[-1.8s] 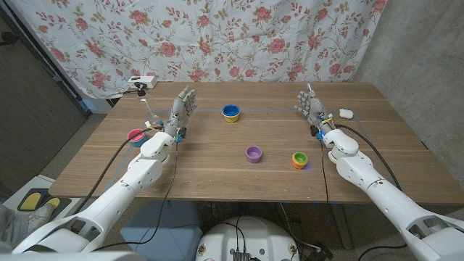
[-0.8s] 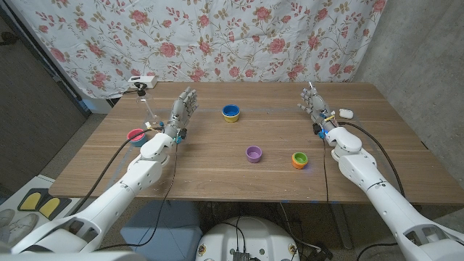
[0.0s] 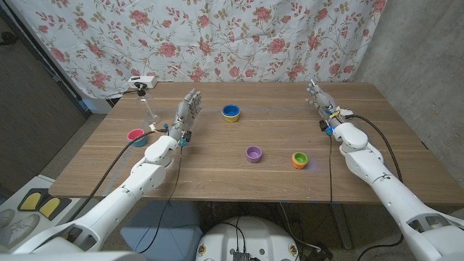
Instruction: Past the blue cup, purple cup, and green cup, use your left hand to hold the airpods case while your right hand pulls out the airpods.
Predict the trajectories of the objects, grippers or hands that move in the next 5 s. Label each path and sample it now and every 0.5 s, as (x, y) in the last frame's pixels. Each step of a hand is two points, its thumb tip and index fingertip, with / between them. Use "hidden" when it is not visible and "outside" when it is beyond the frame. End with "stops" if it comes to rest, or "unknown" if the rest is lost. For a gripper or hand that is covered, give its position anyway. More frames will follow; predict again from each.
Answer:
right robot hand: (312, 80)/(309, 85) (310, 80)/(310, 85) (312, 80)/(315, 83) (314, 80)/(319, 82) (316, 80)/(324, 81) (317, 81)/(328, 80) (319, 82)/(331, 80) (320, 83)/(334, 81) (319, 86)/(336, 84) (320, 88)/(337, 87) (322, 89)/(340, 89)

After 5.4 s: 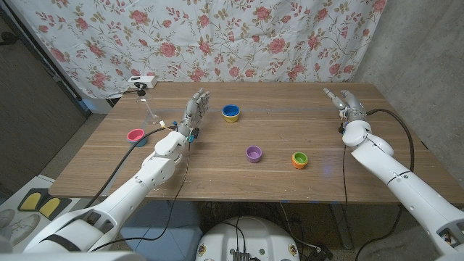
right robot hand: (324, 89)/(341, 91) (326, 90)/(344, 93) (326, 90)/(346, 93) (327, 92)/(348, 95) (328, 94)/(350, 96) (329, 95)/(352, 97) (331, 94)/(356, 97) (332, 93)/(358, 97) (333, 95)/(359, 99) (334, 98)/(360, 101) (334, 101)/(360, 102)

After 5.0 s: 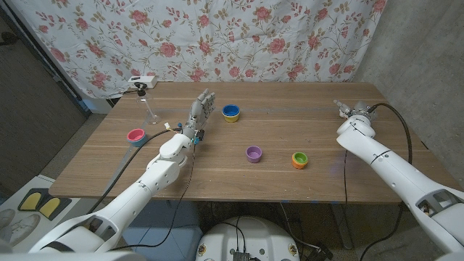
right robot hand: (334, 101)/(360, 102) (333, 103)/(358, 103) (333, 106)/(356, 104) (333, 108)/(354, 105) (333, 109)/(354, 105) (333, 110)/(353, 106) (333, 111)/(353, 106) stops

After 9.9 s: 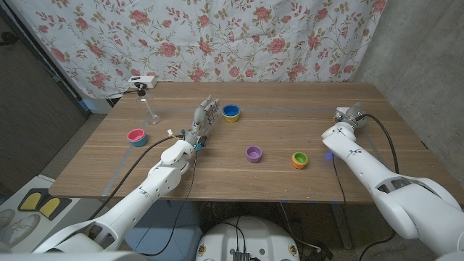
white airpods case: (343, 112) (341, 105) (339, 99) (335, 94) (330, 89) (326, 84) (323, 81) (320, 80) (316, 78) (311, 77) (307, 76)
left robot hand: (211, 96)/(218, 100) (212, 95)/(219, 99) (213, 94)/(220, 97) (216, 92)/(223, 95) (220, 90)/(227, 94) (225, 87)/(230, 91) (232, 88)/(229, 86) (237, 88)/(228, 82) (242, 85)/(231, 80) (250, 85)/(236, 78) (258, 87)/(241, 77)
right robot hand: (337, 114)/(348, 109) (335, 108)/(347, 102) (334, 102)/(346, 96) (329, 97)/(342, 91) (325, 93)/(337, 87) (321, 88)/(333, 83) (318, 86)/(330, 81) (315, 84)/(326, 79) (312, 82)/(322, 77) (308, 81)/(317, 76) (304, 80)/(312, 76)

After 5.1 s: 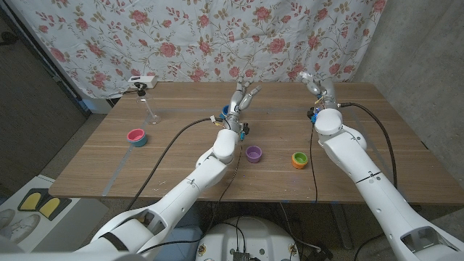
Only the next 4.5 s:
white airpods case: (306, 76) (302, 76) (299, 76) (297, 75) (296, 75) stops
left robot hand: (260, 87)/(241, 77) (262, 87)/(243, 76) (264, 87)/(243, 76) (267, 87)/(245, 75) (271, 87)/(249, 74) (275, 87)/(252, 72) (278, 85)/(255, 71) (281, 84)/(257, 69) (284, 84)/(260, 69) (286, 85)/(261, 70)
right robot hand: (304, 80)/(312, 75) (300, 80)/(308, 75) (298, 79)/(304, 75) (296, 78)/(302, 75) (296, 78)/(301, 74) stops

